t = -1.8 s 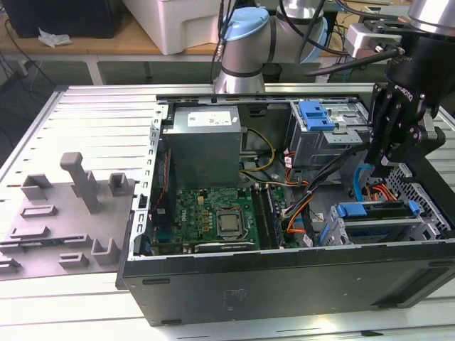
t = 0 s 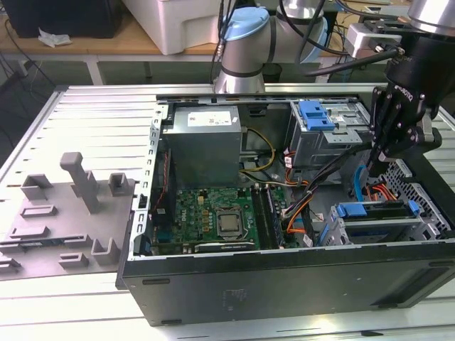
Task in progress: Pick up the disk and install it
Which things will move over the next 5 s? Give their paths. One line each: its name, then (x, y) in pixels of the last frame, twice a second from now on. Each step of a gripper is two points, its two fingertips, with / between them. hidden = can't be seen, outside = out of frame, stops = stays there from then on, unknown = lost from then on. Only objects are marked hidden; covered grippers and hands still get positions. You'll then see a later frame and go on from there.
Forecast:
gripper: (375, 166)/(377, 169) (375, 166)/(377, 169) (384, 177)/(386, 180) (387, 182)/(389, 185) (388, 183)/(390, 187) (388, 183)/(390, 187) (388, 185)/(390, 188) (388, 186)/(390, 190) stops

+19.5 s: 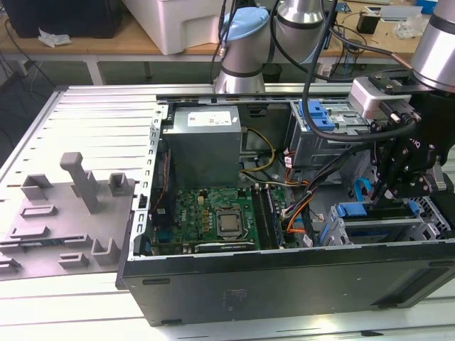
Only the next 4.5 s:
gripper: (380, 198)/(382, 202) (380, 198)/(382, 202) (380, 198)/(382, 202) (376, 193)/(386, 207) (376, 193)/(386, 207) (378, 191)/(387, 205) (381, 186)/(391, 200) (385, 178)/(395, 193) (389, 173)/(399, 187) (394, 176)/(396, 179)

